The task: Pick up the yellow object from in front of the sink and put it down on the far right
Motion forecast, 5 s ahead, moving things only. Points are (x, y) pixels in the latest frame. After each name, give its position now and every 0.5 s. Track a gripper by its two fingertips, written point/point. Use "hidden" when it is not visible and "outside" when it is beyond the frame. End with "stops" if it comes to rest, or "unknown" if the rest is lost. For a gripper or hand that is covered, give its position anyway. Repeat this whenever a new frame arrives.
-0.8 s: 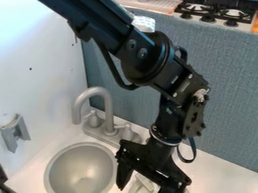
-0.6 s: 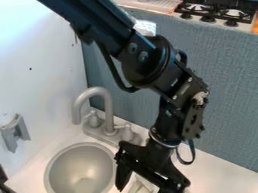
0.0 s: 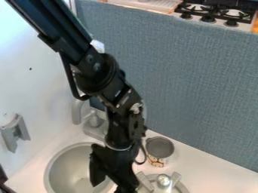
black robot gripper: (94, 186)/(120, 191) outside outside outside (165, 185)/(199, 191) outside outside outside outside outside outside

